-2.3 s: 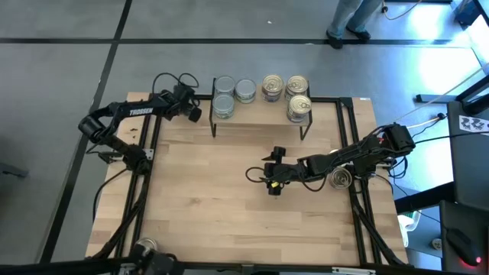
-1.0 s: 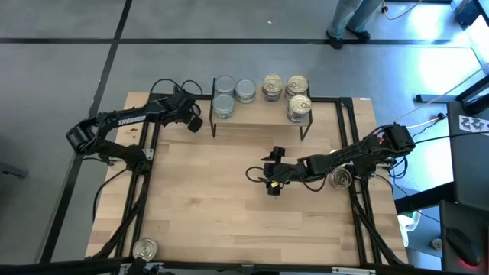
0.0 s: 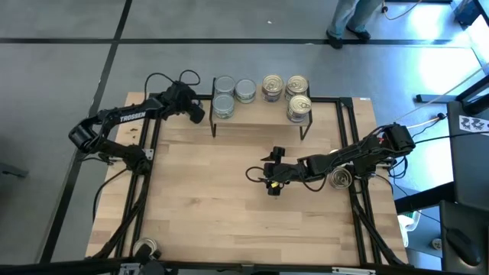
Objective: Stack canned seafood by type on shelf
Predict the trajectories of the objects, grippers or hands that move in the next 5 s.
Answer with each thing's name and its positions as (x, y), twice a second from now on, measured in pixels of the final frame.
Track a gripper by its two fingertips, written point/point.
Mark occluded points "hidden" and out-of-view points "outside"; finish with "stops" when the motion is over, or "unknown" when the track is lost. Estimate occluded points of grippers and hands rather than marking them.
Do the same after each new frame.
blue-label short can: hidden hidden hidden hidden (180, 127) (179, 129) (177, 127) (181, 135) (196, 149) (220, 164) (234, 171)
robot's left gripper: (191, 100)/(198, 106) (192, 99)/(198, 105) (193, 104)/(200, 110) (190, 111)/(196, 117) (184, 119)/(191, 124) (187, 116)/(193, 122) (180, 126)/(186, 133) (187, 135)/(192, 141) (190, 151)/(194, 159) (216, 165)/(218, 173) (238, 170)/(238, 179)

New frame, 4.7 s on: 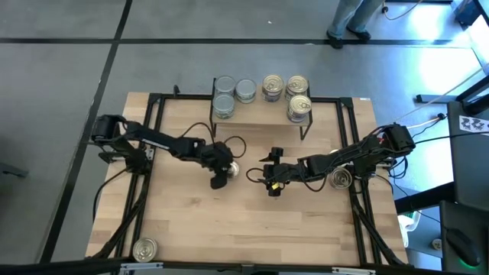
blue-label short can: (230, 170) (236, 172) (236, 172) (238, 168) (240, 164) (240, 164) (241, 165) (245, 166) (256, 154) (261, 138) (266, 122)
robot's left gripper: (228, 168)/(229, 177) (236, 166)/(236, 176) (235, 166)/(233, 175) (234, 162)/(234, 171) (235, 158)/(236, 166) (235, 155)/(237, 162) (235, 156)/(236, 163) (234, 157)/(236, 164) (222, 163)/(224, 172) stops
robot's right gripper: (258, 179)/(259, 162) (255, 181)/(255, 164) (252, 184)/(251, 167) (244, 187)/(241, 171) (246, 179)/(242, 165) (246, 172)/(242, 160) (243, 167)/(241, 157) (246, 173)/(244, 166) (260, 154)/(261, 146) (268, 119)/(271, 111) (271, 115)/(275, 105)

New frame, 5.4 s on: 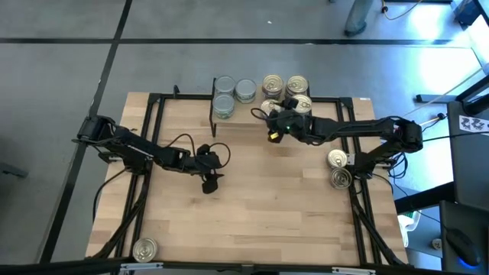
purple-label short can: (337, 159) (337, 159) (337, 159) (337, 159) (337, 159) hidden hidden (261, 165) (247, 167) stops
robot's left gripper: (222, 166)/(224, 175) (222, 167)/(224, 176) (223, 167)/(225, 176) (223, 167)/(225, 176) (223, 167)/(225, 176) (223, 167)/(224, 176) (223, 167)/(224, 176) (225, 167)/(227, 176) (234, 167)/(235, 177) (241, 164)/(241, 174) (247, 160)/(247, 170)
robot's right gripper: (267, 120)/(274, 104) (263, 136)/(268, 120) (303, 165)/(306, 155) (331, 161)/(334, 157) (335, 157)/(337, 155) (328, 161)/(330, 159) (289, 167)/(290, 165) (261, 169)/(261, 166) (242, 170)/(242, 167) (255, 169)/(255, 165) (256, 169)/(256, 166)

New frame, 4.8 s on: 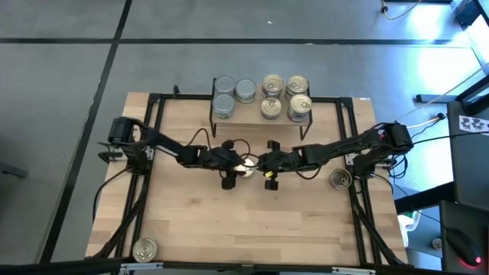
purple-label short can: (246, 167) (247, 165) (249, 163) (250, 164) (250, 167) (251, 170) (258, 166) (267, 135) (271, 105) stops
robot's left gripper: (245, 162)/(245, 172) (248, 160)/(248, 169) (248, 159)/(249, 167) (248, 159)/(249, 167) (248, 159)/(249, 167) (248, 159)/(249, 166) (240, 164)/(241, 173) (232, 170)/(233, 180) stops
robot's right gripper: (257, 169)/(257, 165) (255, 176)/(256, 169) (255, 180)/(253, 163) (256, 172)/(253, 158) (253, 167)/(249, 156) (253, 172)/(251, 164) (259, 178)/(258, 170) (267, 143)/(269, 135) (269, 110)/(271, 101) (272, 110)/(274, 101) (270, 113)/(274, 98)

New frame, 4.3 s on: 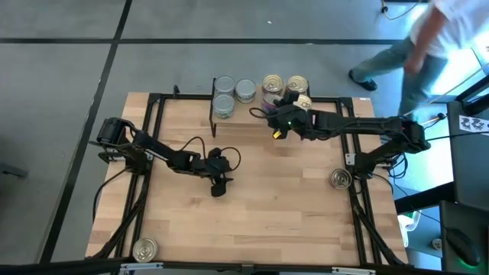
purple-label short can: (341, 178) (341, 178) (341, 178) (341, 178) (341, 178) (341, 178) (341, 178) (341, 178) (341, 178) hidden (278, 173)
robot's right gripper: (272, 110)/(275, 101) (271, 109)/(275, 98) (270, 115)/(275, 100) (276, 112)/(280, 98) (275, 116)/(279, 102) (276, 115)/(281, 100) (276, 120)/(281, 105) (308, 168)/(312, 156) (340, 181)/(342, 177) (328, 182)/(329, 180) (290, 179)/(291, 177)

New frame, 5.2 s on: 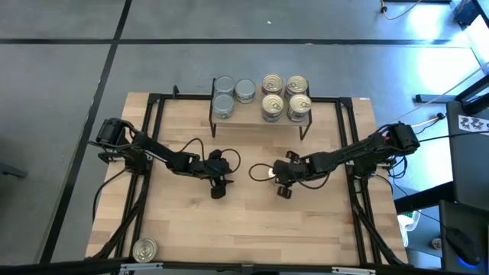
purple-label short can: (278, 173) (257, 178) (258, 185) (259, 186) (261, 184) (263, 182) (264, 180) (264, 179) (265, 181) (265, 182) (257, 162)
robot's left gripper: (233, 172)/(234, 181) (238, 172)/(239, 181) (250, 170)/(250, 180) (261, 183)/(259, 193) (262, 177)/(261, 186) (262, 175)/(262, 183) (262, 175)/(262, 183) (262, 175)/(262, 183) (260, 174)/(260, 183) (246, 174)/(245, 184) (230, 174)/(230, 184)
robot's right gripper: (280, 180)/(281, 177) (259, 184)/(260, 181) (257, 188)/(257, 185) (265, 192)/(265, 187) (265, 205)/(262, 189) (268, 193)/(266, 178) (268, 190)/(267, 177) (265, 187)/(264, 178) (265, 191)/(265, 184) (267, 191)/(267, 183) (257, 177)/(258, 169)

